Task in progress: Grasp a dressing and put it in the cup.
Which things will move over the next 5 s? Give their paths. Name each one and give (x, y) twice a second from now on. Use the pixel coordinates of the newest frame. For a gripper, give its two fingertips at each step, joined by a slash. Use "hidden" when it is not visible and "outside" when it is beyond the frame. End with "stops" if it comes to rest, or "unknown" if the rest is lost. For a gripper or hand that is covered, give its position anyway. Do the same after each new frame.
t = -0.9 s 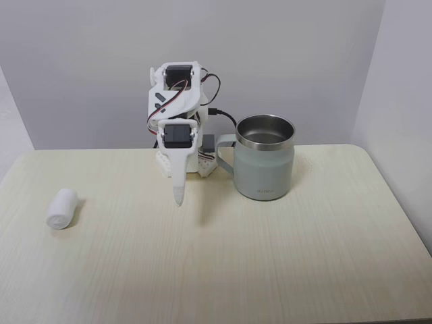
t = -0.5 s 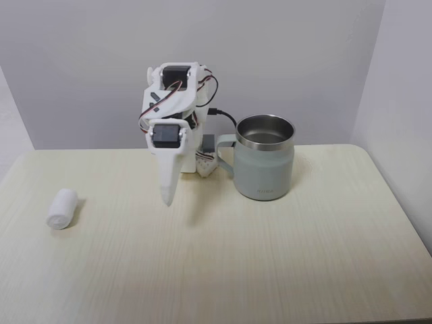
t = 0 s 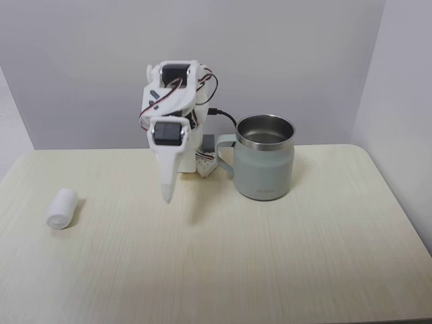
white gauze roll: (62, 209) (62, 209) (62, 209) (62, 209) (62, 209) (62, 209) (59, 197) (55, 185) (125, 163) (217, 127) (275, 103)
white robot gripper: (169, 202)/(167, 202) (129, 124)/(133, 124) (65, 109)/(71, 109) (40, 144)/(71, 145) (31, 188)/(71, 192) (41, 211)/(77, 217) (41, 201)/(69, 206) (42, 192)/(61, 194) (108, 169)/(127, 169) (204, 133)/(223, 131) (265, 112)/(286, 107)

